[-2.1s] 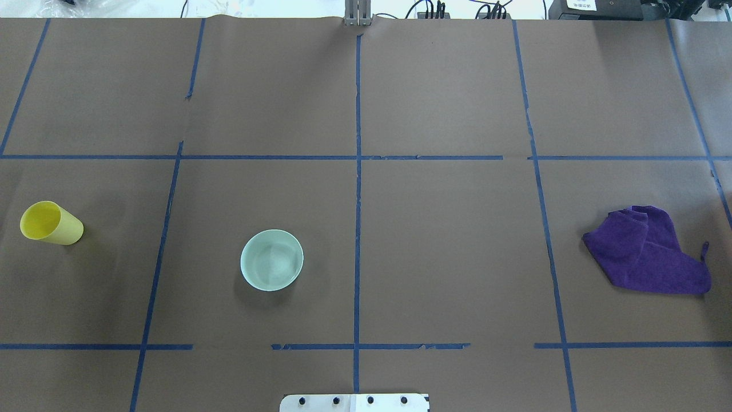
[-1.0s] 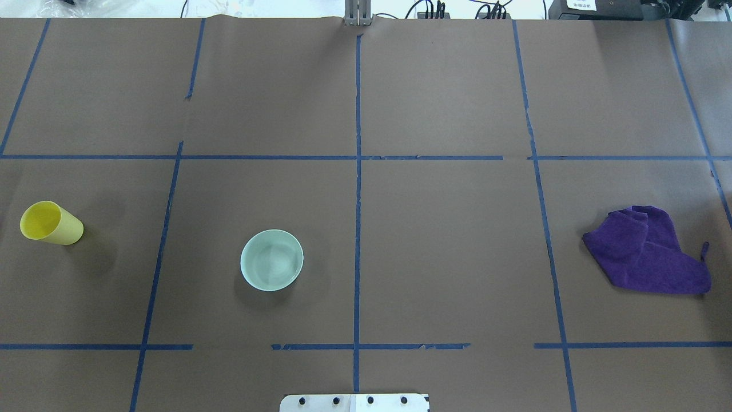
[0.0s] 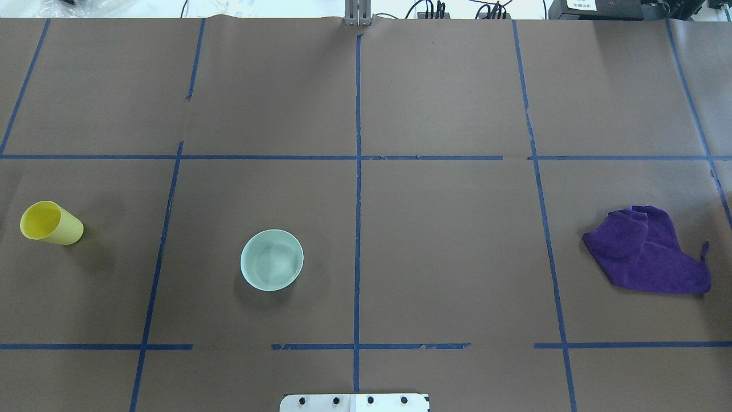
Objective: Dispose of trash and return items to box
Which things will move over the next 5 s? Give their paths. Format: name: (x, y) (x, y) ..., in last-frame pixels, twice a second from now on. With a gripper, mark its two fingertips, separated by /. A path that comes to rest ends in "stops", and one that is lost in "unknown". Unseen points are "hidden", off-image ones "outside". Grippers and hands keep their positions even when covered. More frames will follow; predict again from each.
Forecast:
yellow cup: (51, 223) (51, 223) (51, 223) (51, 223) (52, 222) (54, 218) (52, 208) (45, 199) (35, 191) (3, 154) hidden
robot's left gripper: outside outside/(9, 180) outside/(37, 206) (1, 215)/(43, 215) (16, 222)/(47, 223) (38, 221)/(40, 221) (42, 214)/(43, 214) (31, 201)/(32, 201) (19, 193)/(20, 193) outside outside
robot's right gripper: outside outside outside outside outside outside outside outside (681, 173)/(722, 179) (635, 196)/(675, 200) (614, 220)/(655, 220)

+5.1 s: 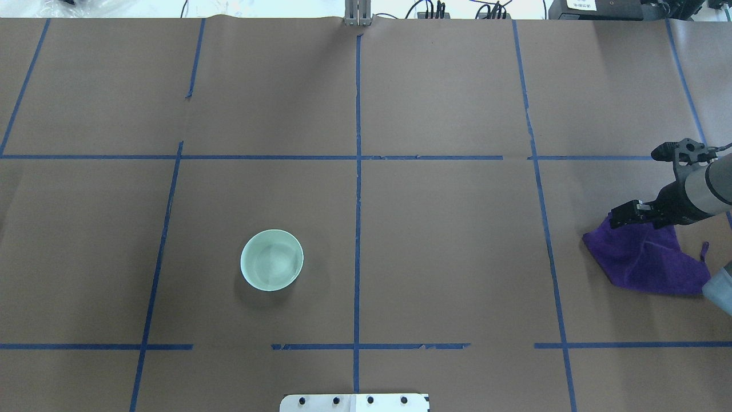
purple cloth: (645, 253) (645, 253) (643, 252) (641, 231) (658, 204) (684, 189) (710, 173) (726, 163) stops
robot's right gripper: (613, 222)/(654, 222) (613, 228)/(643, 228) (625, 229)/(627, 230) (641, 206)/(642, 206) (676, 180)/(678, 180) (723, 150)/(726, 151) outside outside outside outside outside

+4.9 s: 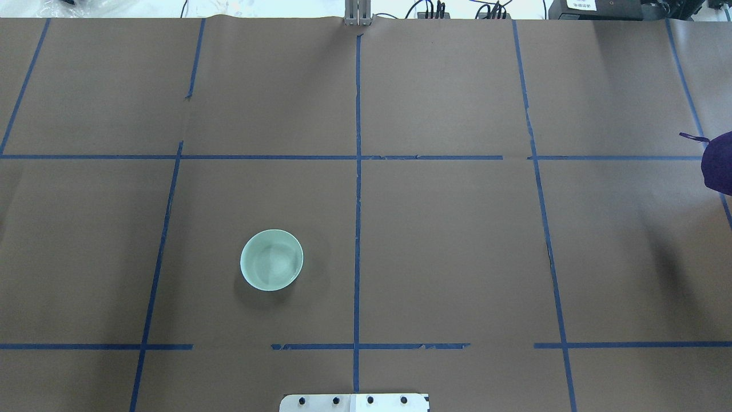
pale green bowl: (272, 260) (272, 260) (272, 260) (272, 260) (272, 260) (272, 260) (272, 260) (272, 260) (267, 251) (253, 225) (216, 181)
robot's left gripper: outside outside outside (62, 188)/(105, 182) (137, 217)/(179, 208) (191, 253)/(234, 240) (216, 261)/(257, 247) (229, 272)/(266, 259) (240, 272)/(259, 265) (244, 259)/(246, 259) (194, 194)/(195, 194)

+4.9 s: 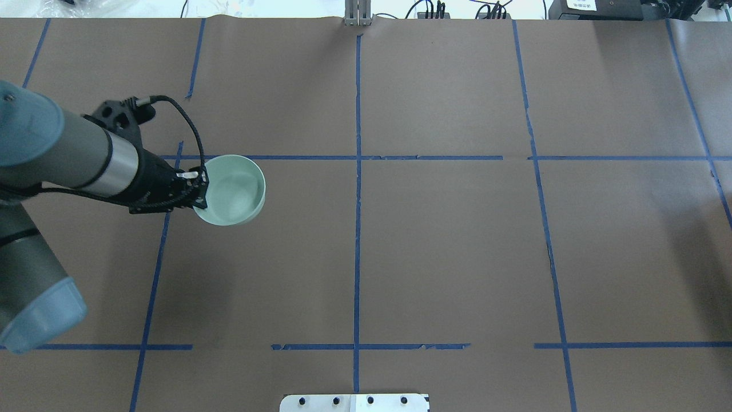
pale green bowl: (229, 190) (156, 140) hidden hidden hidden hidden hidden hidden hidden hidden hidden
robot's left gripper: (205, 207)/(207, 206) (115, 146)/(117, 146) outside outside outside outside outside outside outside outside outside

